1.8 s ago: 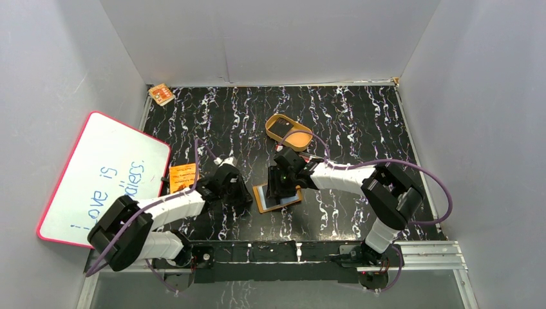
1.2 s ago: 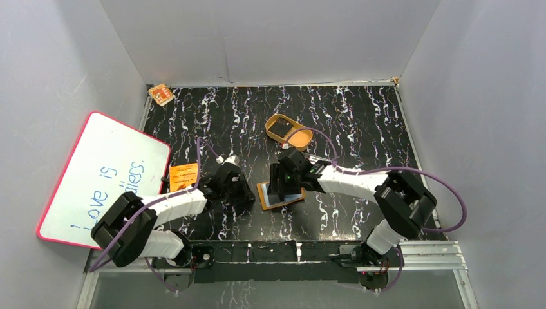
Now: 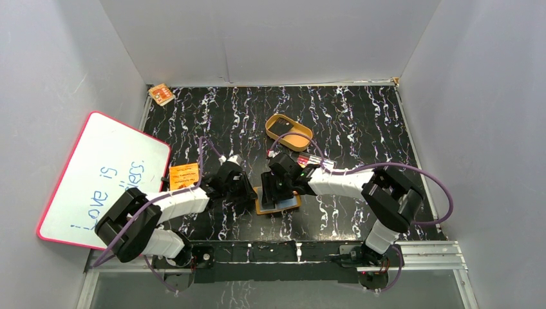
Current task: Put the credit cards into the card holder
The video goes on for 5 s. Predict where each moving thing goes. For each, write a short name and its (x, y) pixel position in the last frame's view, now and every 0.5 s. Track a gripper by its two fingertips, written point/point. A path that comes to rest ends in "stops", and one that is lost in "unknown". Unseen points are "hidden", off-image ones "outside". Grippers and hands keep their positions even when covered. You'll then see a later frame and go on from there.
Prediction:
robot's left gripper: (256, 196)/(257, 196) (252, 198)/(254, 197) (250, 199)/(252, 198) (244, 200)/(247, 199) (230, 183)/(247, 179) (234, 182)/(252, 177) (249, 188)/(265, 185) (246, 190)/(262, 186) (236, 189)/(253, 184) stops
robot's right gripper: (262, 202)/(274, 200) (262, 195)/(276, 193) (262, 195)/(276, 194) (266, 194)/(280, 193) (293, 156)/(306, 158) (297, 143)/(307, 147) (293, 192)/(302, 195) (284, 203)/(293, 206) (291, 145)/(304, 151) (289, 131)/(301, 139) (286, 131)/(294, 138)

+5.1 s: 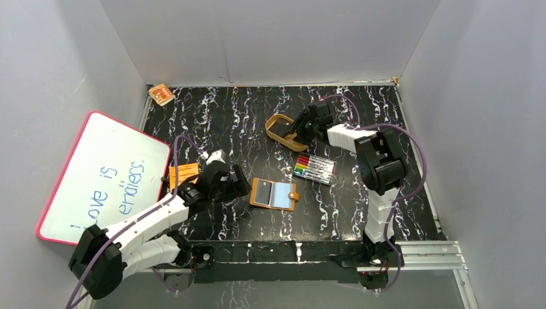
orange oval tray: (288, 132) (288, 132) (288, 132) (288, 132) (288, 132) (288, 132) (288, 132) (287, 135) (287, 142) (285, 154) (291, 161)
pack of coloured markers: (314, 169) (314, 169) (314, 169) (314, 169) (314, 169) (314, 169) (314, 169) (314, 169) (312, 173) (315, 181) (320, 187)
robot's left gripper: (234, 193)/(251, 188) (235, 193)/(252, 188) (236, 192)/(253, 187) (236, 192)/(253, 187) (237, 192)/(254, 187) (237, 192)/(254, 187) (242, 180)/(260, 176) (237, 182)/(255, 178) (235, 185)/(253, 180) (233, 189)/(250, 183) (233, 189)/(250, 184)
robot's right gripper: (286, 131)/(295, 138) (285, 130)/(292, 136) (287, 132)/(290, 134) (286, 133)/(290, 137) (282, 127)/(291, 135) (283, 125)/(294, 133) (283, 137)/(296, 139) (279, 141)/(288, 139) (281, 145)/(284, 143) (276, 156)/(276, 156) (284, 169)/(284, 169)

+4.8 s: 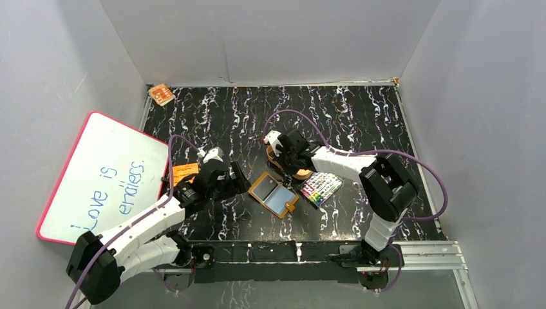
black credit card: hidden hidden (283, 153) (283, 153) (283, 153) (279, 154) (274, 160) stops
robot's left gripper: (233, 190)/(250, 184) (233, 189)/(251, 184) (243, 155)/(262, 150) (255, 144)/(272, 144) (263, 148)/(272, 149) (264, 154)/(267, 154) (259, 165)/(261, 164) (257, 168)/(263, 166) stops
robot's right gripper: (286, 169)/(287, 169) (278, 158)/(291, 150) (287, 146)/(300, 148) (293, 153)/(306, 155) (296, 153)/(307, 154) (298, 157)/(309, 158) (285, 161)/(297, 164) (277, 160)/(289, 165) (276, 162)/(285, 165) (277, 163)/(281, 165) (281, 164)/(283, 164)

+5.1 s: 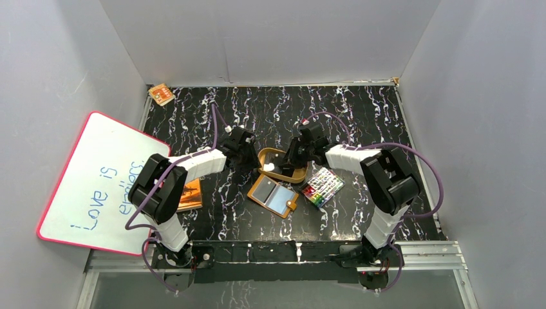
black credit card: (264, 190) (264, 190) (264, 190) (264, 190) (264, 190) (264, 190) (262, 193) (259, 196) stops
black credit card: (278, 161) (280, 162) (282, 162) (289, 177) (296, 193) (297, 202) (293, 204) (289, 207) (289, 208) (288, 210) (284, 212)
robot's left gripper: (254, 167)/(260, 165) (255, 167)/(260, 166) (255, 167)/(260, 165) (248, 167)/(262, 163) (238, 160)/(258, 155) (245, 189)/(263, 187) (255, 192)/(263, 190) (253, 202)/(253, 202) (249, 205)/(249, 205) stops
robot's right gripper: (281, 164)/(283, 165) (281, 163)/(282, 163) (283, 162)/(283, 162) (286, 157)/(286, 157) (300, 172)/(300, 172) (305, 199)/(305, 199) (301, 201)/(301, 201) (295, 208)/(295, 208) (296, 209)/(296, 209) (297, 207)/(297, 207) (292, 210)/(292, 210)

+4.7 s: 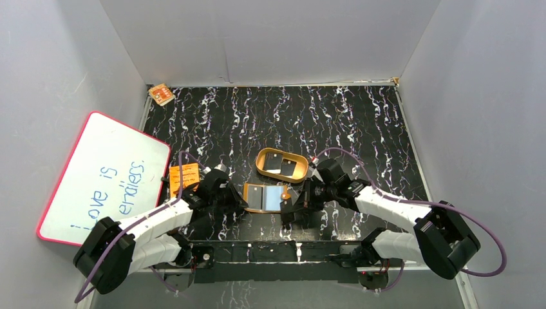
orange card holder: (265, 198) (265, 198) (264, 198) (262, 198) (260, 197) (259, 196) (259, 196) (259, 196) (259, 196) (256, 197) (251, 197)
black credit card: (255, 197) (255, 197) (254, 197) (252, 197) (251, 197) (249, 197) (249, 197) (249, 197) (249, 197) (246, 197) (241, 198)
black credit card: (287, 211) (281, 212) (276, 213) (274, 213) (273, 212) (272, 211) (274, 210) (277, 209) (277, 209) (274, 208) (269, 205)
robot's left gripper: (247, 205)/(247, 205) (247, 205)/(247, 205) (244, 207)/(249, 205) (239, 195)/(254, 189) (249, 194)/(261, 191) (257, 195)/(262, 194) (260, 195)/(260, 195) (259, 195)/(259, 195) (259, 195)/(261, 195) (250, 195)/(263, 193) (247, 194)/(261, 191)
robot's right gripper: (292, 210)/(292, 210) (290, 212)/(290, 212) (282, 212)/(282, 212) (281, 211)/(281, 211) (280, 210)/(280, 210) (279, 209)/(279, 209) (280, 205)/(280, 205) (283, 204)/(283, 204) (282, 207)/(282, 207) (276, 201)/(276, 201) (274, 200)/(274, 200)

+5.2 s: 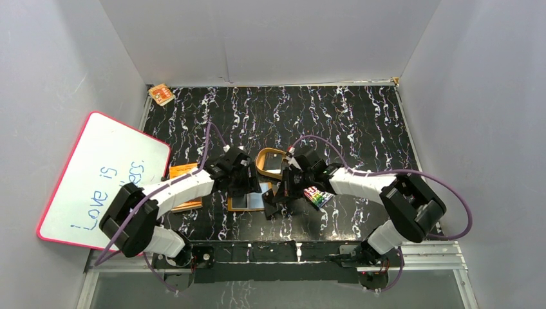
black credit card: (269, 204) (271, 205) (274, 207) (272, 207) (271, 207) (269, 206) (265, 205) (258, 204) (252, 202) stops
robot's left gripper: (247, 194)/(261, 191) (251, 196)/(253, 195) (252, 195)/(252, 195) (252, 195)/(252, 195) (252, 195)/(252, 195) (251, 195)/(253, 195) (247, 194)/(259, 192) (242, 186)/(256, 184) (234, 184)/(245, 181) (235, 189)/(238, 189) (228, 193)/(231, 192)
robot's right gripper: (274, 200)/(274, 200) (278, 202)/(278, 202) (278, 202)/(278, 202) (277, 202)/(277, 202) (275, 202)/(275, 202) (273, 204)/(273, 204) (268, 201)/(268, 201) (265, 200)/(265, 200) (254, 199)/(254, 199) stops

